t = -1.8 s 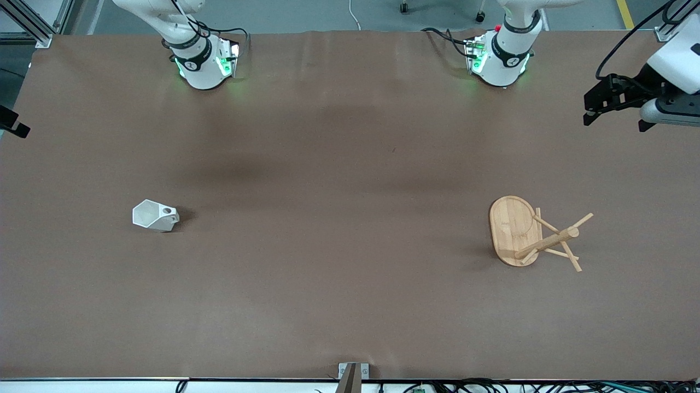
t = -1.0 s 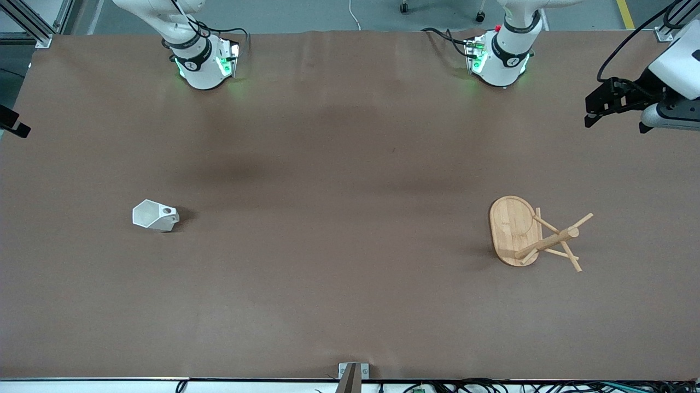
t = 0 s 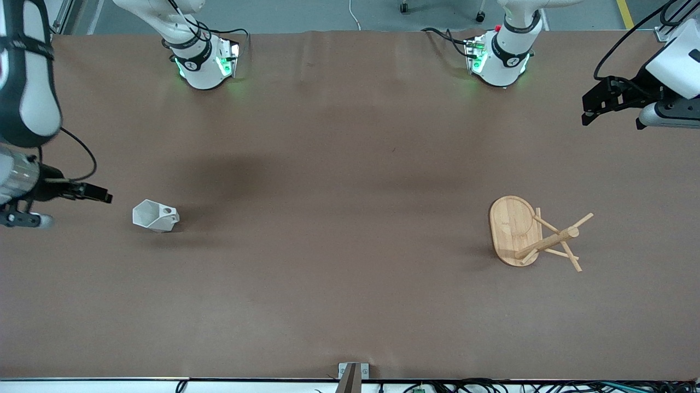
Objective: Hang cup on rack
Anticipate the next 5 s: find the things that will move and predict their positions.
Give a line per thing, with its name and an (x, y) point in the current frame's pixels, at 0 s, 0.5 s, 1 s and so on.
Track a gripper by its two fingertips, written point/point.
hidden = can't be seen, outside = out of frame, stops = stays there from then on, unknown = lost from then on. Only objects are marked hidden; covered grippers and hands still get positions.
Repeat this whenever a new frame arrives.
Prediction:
white faceted cup: (155, 216) (155, 216) (155, 216) (155, 218) (155, 217) (178, 212) (231, 196) (285, 171) (318, 149) (336, 134) (339, 132)
robot's left gripper: (585, 122)/(635, 125) (586, 120)/(637, 123) (586, 120)/(637, 123) (585, 120)/(636, 123) (585, 120)/(636, 123) (584, 120)/(635, 124) (581, 120)/(632, 124) (509, 115)/(556, 129) (405, 83)/(438, 113) (389, 85)/(410, 124) (371, 85)/(390, 124)
robot's right gripper: (76, 196)/(108, 199) (104, 219)/(134, 219) (118, 218)/(144, 217) (134, 219)/(144, 218) (141, 218)/(142, 218) (154, 216)/(155, 216) (221, 199)/(222, 198) (279, 173)/(280, 173) (315, 149)/(315, 149) (331, 137)/(331, 137) (333, 135)/(334, 135)

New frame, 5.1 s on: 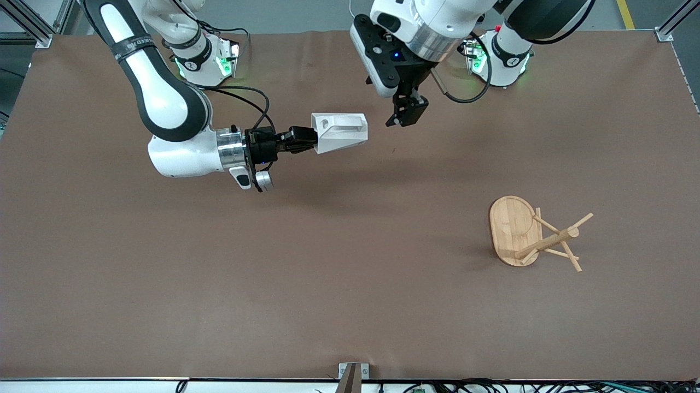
white faceted cup: (339, 132) (339, 131) (340, 131) (340, 131) (340, 131) (340, 132) (344, 130) (349, 127) (356, 132) (377, 149) (428, 183)
robot's left gripper: (369, 85)/(387, 123) (346, 98)/(361, 135) (343, 101)/(357, 138) (346, 109)/(358, 146) (345, 112)/(357, 148) (346, 118)/(355, 146) (346, 118)/(355, 146) (352, 108)/(368, 135) (356, 109)/(379, 132) (368, 125)/(397, 141) (418, 164)/(449, 173)
robot's right gripper: (333, 135)/(334, 135) (334, 135)/(334, 134) (335, 134)/(335, 134) (336, 134)/(336, 133) (336, 134)/(336, 134) (335, 136)/(335, 136) (335, 136)/(336, 135) (327, 139)/(331, 131) (277, 160)/(280, 157) (164, 184)/(182, 187) (61, 180)/(97, 185)

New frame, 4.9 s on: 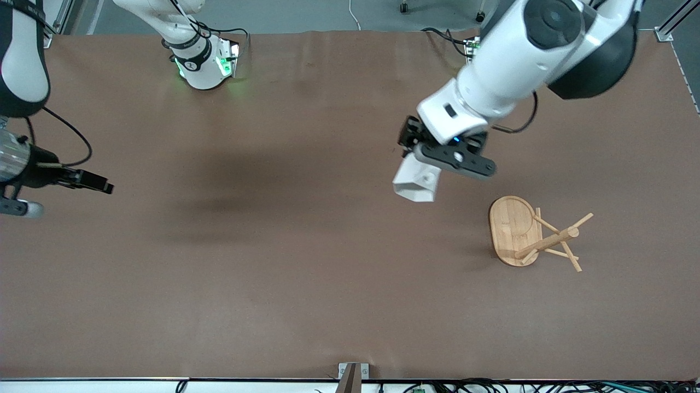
white faceted cup: (418, 178) (463, 200) (495, 214) (506, 217) (513, 218) (520, 220) (523, 220) (527, 221) (536, 243) stops
robot's left gripper: (405, 154)/(436, 164) (450, 183)/(479, 187) (480, 201)/(506, 201) (490, 201)/(516, 202) (497, 202)/(523, 204) (504, 204)/(530, 205) (508, 206)/(534, 207) (511, 207)/(536, 207) (511, 208)/(543, 208) (556, 203)/(597, 206) (580, 164)/(627, 166)
robot's right gripper: (78, 184)/(111, 189) outside/(35, 152) outside/(29, 140) outside/(31, 141) outside/(30, 142) outside/(33, 144) stops

